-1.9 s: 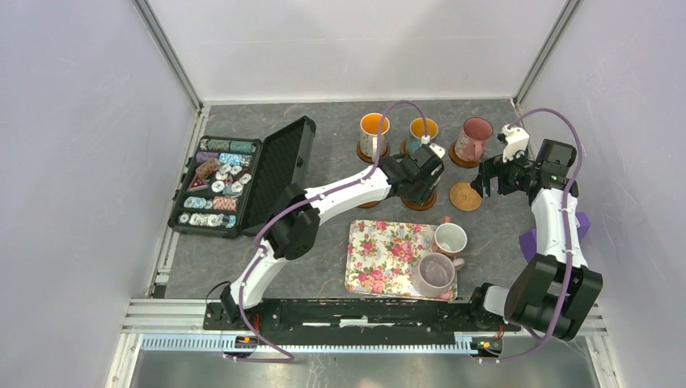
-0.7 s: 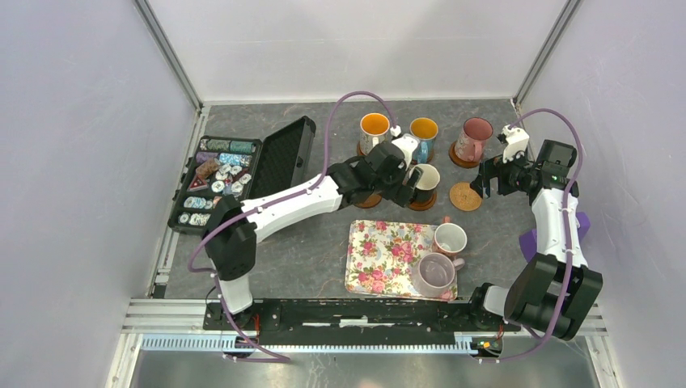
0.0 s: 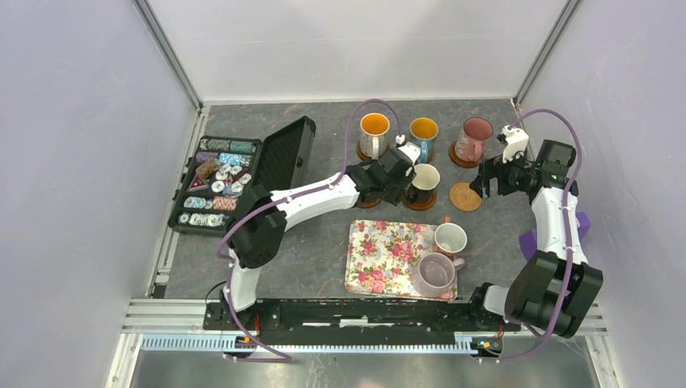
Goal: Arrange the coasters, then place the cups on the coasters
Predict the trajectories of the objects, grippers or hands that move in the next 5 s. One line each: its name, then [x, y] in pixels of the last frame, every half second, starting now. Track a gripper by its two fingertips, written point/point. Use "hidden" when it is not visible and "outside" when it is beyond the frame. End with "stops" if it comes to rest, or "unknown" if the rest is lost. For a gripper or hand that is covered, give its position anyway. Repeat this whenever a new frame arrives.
robot's left gripper: [385, 186]/[399, 194] [388, 188]/[405, 199] [391, 189]/[409, 201] [392, 187]/[413, 201] [377, 195]/[399, 213] stops
robot's right gripper: [471, 184]/[496, 175] [471, 185]/[496, 176] [471, 185]/[496, 176] [470, 189]/[493, 175] [467, 205]/[476, 179] [462, 231]/[455, 201] [459, 240]/[448, 211] [454, 246]/[442, 218] [453, 239]/[447, 226] [448, 238]/[443, 226] [449, 233]/[447, 229]

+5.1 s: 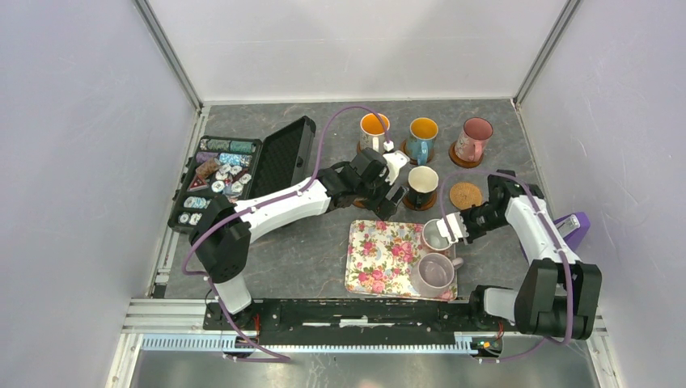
salmon cup with white interior: [437, 237] [453, 218] [475, 182] [487, 173] [488, 172] [492, 178] [485, 182] [478, 185] [478, 187] [476, 185] [473, 184]
robot's left gripper: [374, 192]/[395, 211] [373, 187]/[394, 204] [381, 190]/[400, 203] [391, 193]/[411, 207] [394, 192]/[415, 207] [386, 193]/[411, 211] [376, 190]/[401, 207] stops
robot's right gripper: [450, 232]/[449, 227] [469, 220]/[469, 215] [487, 195]/[490, 192] [494, 191]/[499, 189] [494, 190]/[499, 188] [495, 195]/[500, 195] [486, 199]/[491, 199] [479, 203]/[484, 203] [477, 204]/[481, 205] stops

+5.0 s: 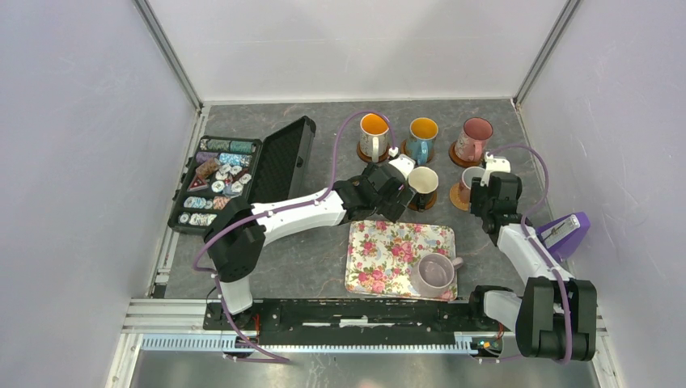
lilac mug: [434, 274] [434, 274] [434, 274] [434, 274] [434, 274] [434, 274] [434, 274] [434, 274] [433, 275] [430, 275] [419, 274]
robot's right gripper: [473, 200]/[484, 201] [472, 201]/[486, 202] [468, 209]/[482, 210] [467, 205]/[487, 206] [464, 206]/[481, 206] [459, 207]/[488, 196] [451, 227]/[457, 202] [453, 246]/[448, 220] [455, 257]/[450, 234] [447, 260]/[439, 242] [439, 264]/[432, 245]

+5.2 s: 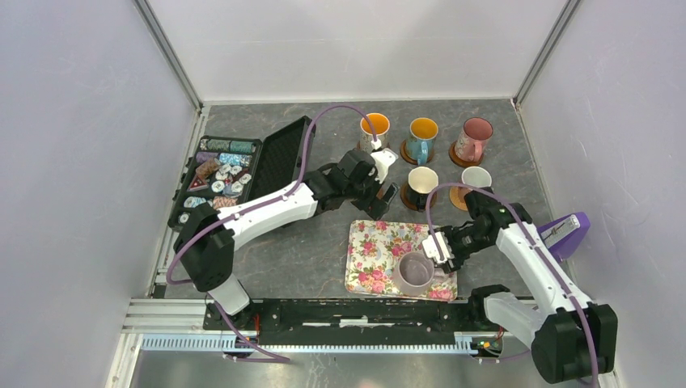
lilac mug: [414, 273] [400, 272] [397, 271] [397, 271] [396, 270] [392, 264] [389, 255] [388, 259] [389, 260] [391, 262] [395, 262]
robot's left gripper: [365, 190]/[387, 209] [362, 186]/[382, 209] [395, 223]/[398, 254] [429, 245]/[428, 270] [432, 254]/[429, 276] [418, 231]/[419, 250] [386, 216]/[391, 233] [373, 197]/[373, 225] [384, 226]/[365, 247] [381, 242]/[369, 256] [377, 248]/[373, 258]
robot's right gripper: [432, 266]/[425, 246] [414, 263]/[408, 239] [427, 219]/[437, 197] [450, 180]/[469, 168] [458, 175]/[478, 164] [461, 176]/[481, 166] [462, 178]/[482, 168] [460, 182]/[479, 172] [459, 185]/[478, 174] stops

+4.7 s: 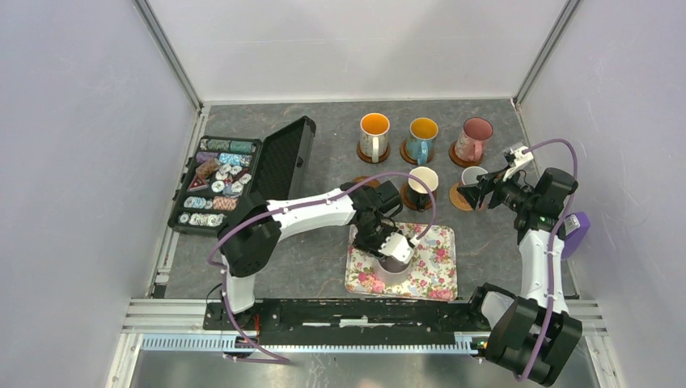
lilac mug: [392, 264] [396, 261] [395, 255] [388, 245] [388, 241] [391, 239] [391, 238] [377, 198] [369, 173] [370, 178] [368, 182]
robot's left gripper: [379, 245]/[371, 256] [378, 249]/[376, 255] [372, 248]/[371, 254] [362, 231]/[363, 236] [369, 242]/[370, 247] [367, 238]/[371, 250] [369, 242]/[371, 246] [362, 213]/[365, 216] [357, 184]/[361, 185] [361, 194]/[365, 194] [360, 198]/[365, 198]

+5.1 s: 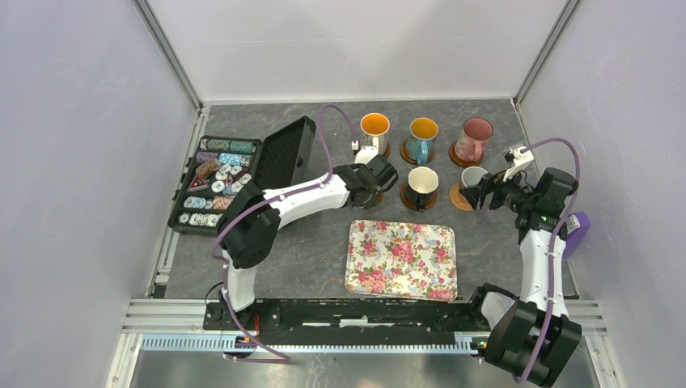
floral tray: [401, 260] [401, 260] [401, 260] [401, 260] [401, 260] [401, 260] [401, 260] [401, 260] [411, 258] [427, 256] [429, 254]
robot's left gripper: [360, 198]/[364, 198] [360, 201]/[365, 201] [356, 203]/[368, 204] [363, 203]/[379, 204] [362, 200]/[384, 205] [349, 199]/[370, 221] [357, 204]/[372, 231] [356, 213]/[366, 243] [359, 218]/[365, 247] [359, 218]/[365, 246] [365, 201]/[375, 232]
robot's right gripper: [461, 188]/[481, 179] [461, 188]/[481, 179] [460, 190]/[480, 181] [460, 190]/[480, 181] [459, 197]/[478, 186] [463, 235]/[479, 216] [456, 258]/[470, 240] [458, 248]/[470, 229] [454, 242]/[465, 230] [468, 236]/[478, 228] [465, 233]/[484, 216]

